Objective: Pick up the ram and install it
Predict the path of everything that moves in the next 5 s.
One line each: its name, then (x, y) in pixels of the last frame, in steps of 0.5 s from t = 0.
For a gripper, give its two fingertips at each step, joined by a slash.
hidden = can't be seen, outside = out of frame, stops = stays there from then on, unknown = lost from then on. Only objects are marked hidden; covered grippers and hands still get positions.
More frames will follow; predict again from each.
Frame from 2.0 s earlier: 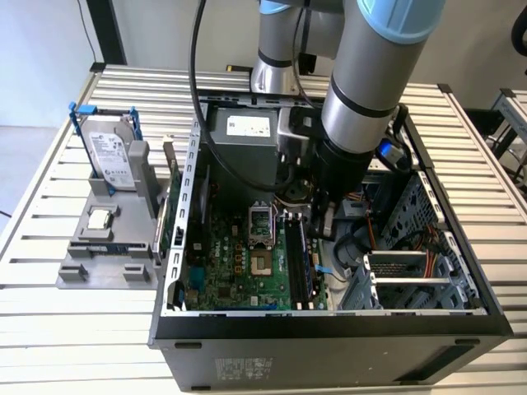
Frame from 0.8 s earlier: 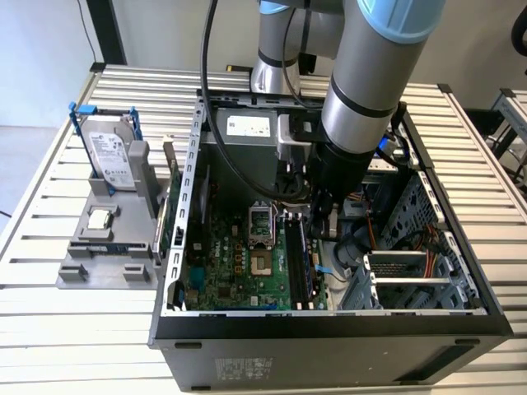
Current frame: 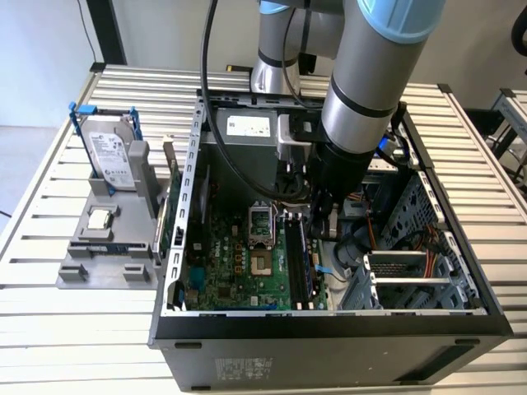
gripper: (270, 195)/(270, 195) (270, 196)/(270, 196) (269, 199)/(269, 199) (268, 201)/(268, 201) (267, 202)/(267, 202) (267, 204)/(267, 204) (266, 207)/(266, 207) (265, 210)/(265, 210) (265, 208)/(265, 208) (268, 201)/(268, 201) (270, 193)/(270, 193)

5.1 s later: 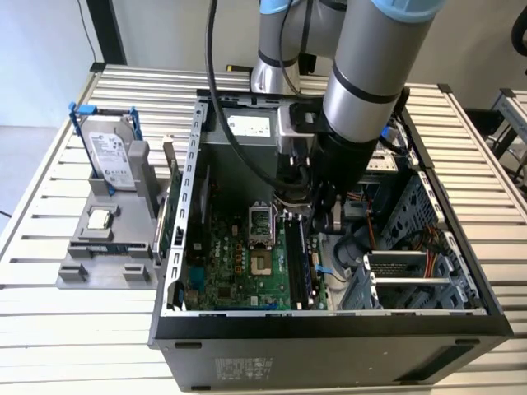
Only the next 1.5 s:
gripper: (271, 191)/(271, 191) (273, 182)/(273, 182) (276, 172)/(276, 172) (277, 170)/(277, 170)

